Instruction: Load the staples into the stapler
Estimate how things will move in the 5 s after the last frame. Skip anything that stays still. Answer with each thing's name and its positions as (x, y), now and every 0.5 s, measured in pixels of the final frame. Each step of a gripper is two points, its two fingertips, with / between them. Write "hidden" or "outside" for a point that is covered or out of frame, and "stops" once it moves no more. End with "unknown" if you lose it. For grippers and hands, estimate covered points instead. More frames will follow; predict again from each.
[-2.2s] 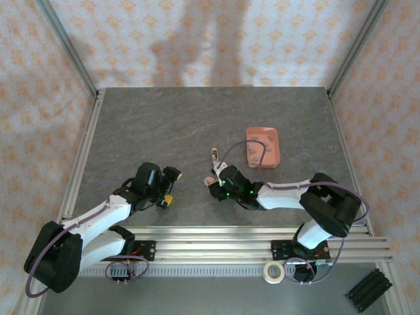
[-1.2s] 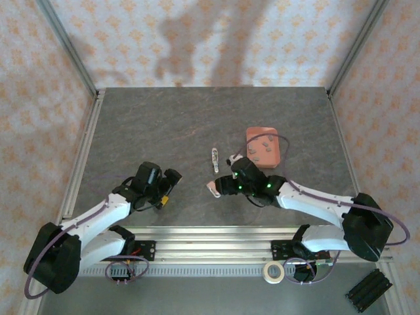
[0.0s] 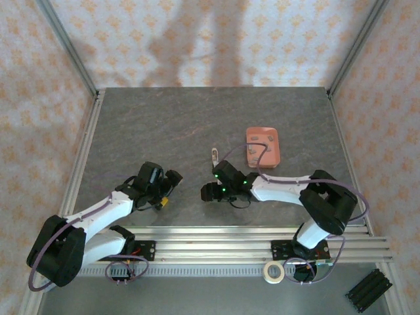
robot's left gripper: (168, 198)/(180, 180) (167, 198)/(180, 181) (167, 198)/(180, 181) (167, 199)/(179, 181) (163, 198)/(176, 181) (155, 192)/(168, 176) (153, 194)/(167, 181) (152, 196)/(167, 183) (152, 197)/(167, 183) (155, 195)/(169, 182) (174, 181)/(185, 175)
robot's right gripper: (204, 195)/(216, 195) (192, 194)/(205, 194) (191, 198)/(204, 197) (193, 200)/(207, 198) (185, 204)/(199, 201) (191, 194)/(201, 182) (206, 194)/(200, 179) (205, 196)/(195, 186) (200, 198)/(193, 193) (198, 196)/(195, 193) (208, 197)/(208, 193)

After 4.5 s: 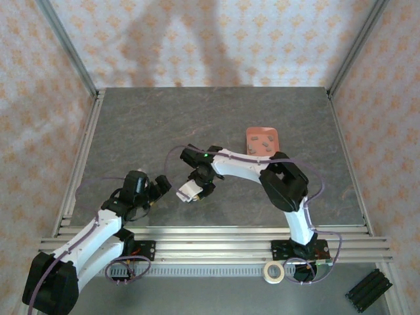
pink stapler: (198, 194) (201, 190) (205, 186) (207, 185) (207, 184) (208, 177) (212, 175) (216, 177) (216, 178) (216, 179) (216, 175)
robot's left gripper: (155, 195)/(169, 182) (174, 181)/(184, 175) (186, 186)/(196, 183) (189, 184)/(200, 182) (191, 184)/(201, 183) (184, 187)/(196, 185) (184, 186)/(197, 186) (190, 172)/(203, 178) (196, 167)/(208, 174) (198, 172)/(209, 178) (198, 178)/(210, 183)
robot's right gripper: (198, 196)/(195, 193) (208, 197)/(208, 193) (204, 188)/(205, 184) (205, 186)/(207, 182) (205, 185)/(206, 181) (207, 176)/(209, 172) (213, 176)/(214, 172) (216, 177)/(218, 173) (216, 181)/(218, 178) (215, 179)/(217, 176) (213, 171)/(214, 167)

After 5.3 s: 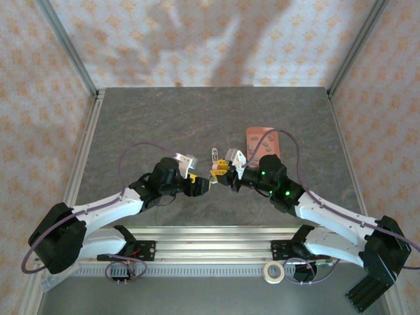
pink stapler: (215, 174) (217, 176) (215, 182) (210, 184) (207, 184) (205, 183) (202, 181) (195, 171) (193, 163) (196, 167) (198, 170)
robot's left gripper: (198, 178)/(210, 182) (193, 173)/(206, 182) (196, 174)/(205, 191) (205, 179)/(209, 198) (210, 183)/(211, 196) (211, 186)/(212, 194) (204, 183)/(206, 188) (194, 170)/(198, 173) (188, 163)/(193, 165) (192, 167)/(197, 166) (194, 171)/(199, 171)
robot's right gripper: (212, 170)/(214, 166) (214, 173)/(216, 169) (212, 180)/(213, 176) (206, 182)/(206, 178) (202, 184)/(202, 180) (202, 185)/(202, 181) (204, 183)/(206, 169) (214, 171)/(223, 158) (220, 166)/(233, 157) (223, 169)/(235, 160) (224, 170)/(236, 162)

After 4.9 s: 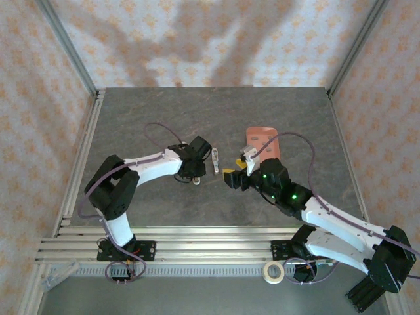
robot's left gripper: (193, 172)/(198, 171) (195, 168)/(200, 167) (191, 169)/(201, 168) (187, 163)/(202, 161) (181, 173)/(194, 168) (185, 176)/(198, 171) (190, 176)/(201, 172) (192, 175)/(202, 171) (193, 176)/(205, 171) (186, 172)/(199, 167) (172, 176)/(187, 170)
robot's right gripper: (224, 170)/(236, 162) (225, 170)/(237, 161) (226, 171)/(238, 163) (225, 171)/(238, 163) (218, 170)/(232, 165) (215, 170)/(227, 165) (215, 170)/(227, 165) (214, 170)/(226, 165) (215, 170)/(227, 166) (221, 167)/(235, 166) (230, 156)/(246, 158)

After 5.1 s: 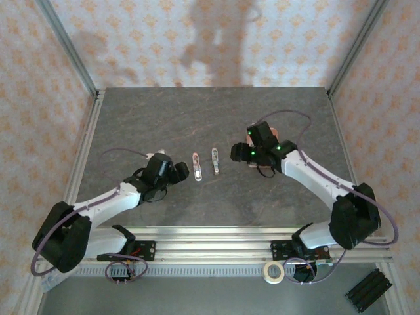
pink tray of staples: (263, 147) (263, 147) (263, 147) (264, 151) (262, 163) (259, 169) stops
robot's left gripper: (169, 175)/(185, 169) (160, 173)/(176, 166) (161, 172)/(177, 166) (162, 173)/(179, 167) (162, 171)/(179, 165) (164, 173)/(180, 168) (165, 172)/(181, 167) stops
robot's right gripper: (235, 154)/(250, 156) (247, 144)/(260, 147) (254, 153)/(262, 154) (255, 164)/(261, 166) (250, 179)/(257, 180) (254, 168)/(262, 170) (256, 164)/(264, 163) (260, 167)/(267, 165) stops

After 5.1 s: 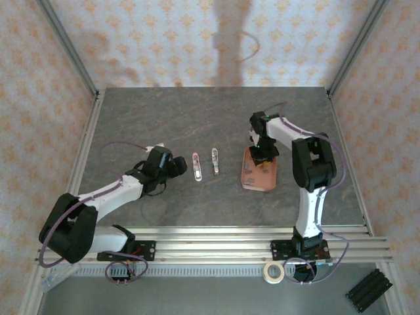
robot's right gripper: (259, 165)/(263, 164) (261, 160)/(266, 160) (247, 189)/(252, 189) (236, 206)/(241, 206) (235, 209)/(239, 209) (238, 191)/(244, 191) (259, 173)/(267, 173) (257, 165)/(264, 165) (259, 166)/(264, 165) (261, 160)/(265, 159) (250, 185)/(254, 184)

